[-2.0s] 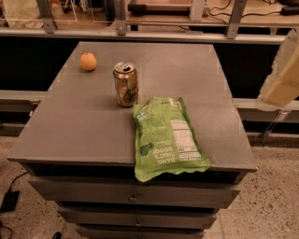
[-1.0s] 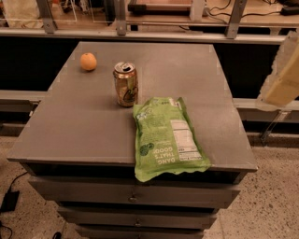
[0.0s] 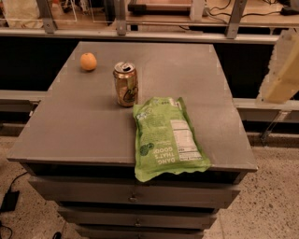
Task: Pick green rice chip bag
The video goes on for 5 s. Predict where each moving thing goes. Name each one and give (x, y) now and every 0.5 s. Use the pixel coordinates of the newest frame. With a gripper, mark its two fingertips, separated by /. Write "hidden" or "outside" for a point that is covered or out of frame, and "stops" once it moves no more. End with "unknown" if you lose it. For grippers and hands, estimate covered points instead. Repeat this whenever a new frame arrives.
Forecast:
robot gripper: (264, 86)/(267, 103) (229, 72)/(251, 109) (195, 58)/(235, 114) (171, 51)/(226, 116) (166, 56)/(229, 112) (162, 62)/(232, 107) (159, 72)/(236, 104) (153, 83)/(231, 106) (140, 106)/(220, 114) (128, 127)/(207, 123) (125, 134)/(200, 125)

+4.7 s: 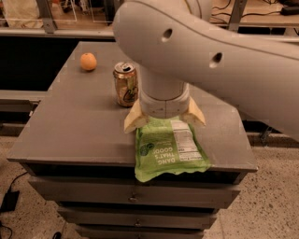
green rice chip bag: (168, 139) (168, 139) (168, 139) (168, 139) (168, 139) (169, 138) (169, 137) (169, 136) (169, 135) (171, 131) (177, 121)
robot gripper: (126, 132)/(204, 126) (125, 134)/(199, 125) (127, 135)/(198, 124) (129, 135)/(199, 124) (136, 134)/(193, 126) (144, 134)/(183, 129) (148, 134)/(178, 130) (149, 133)/(176, 129) (149, 133)/(176, 128) (152, 129)/(177, 124) (158, 119)/(182, 114)

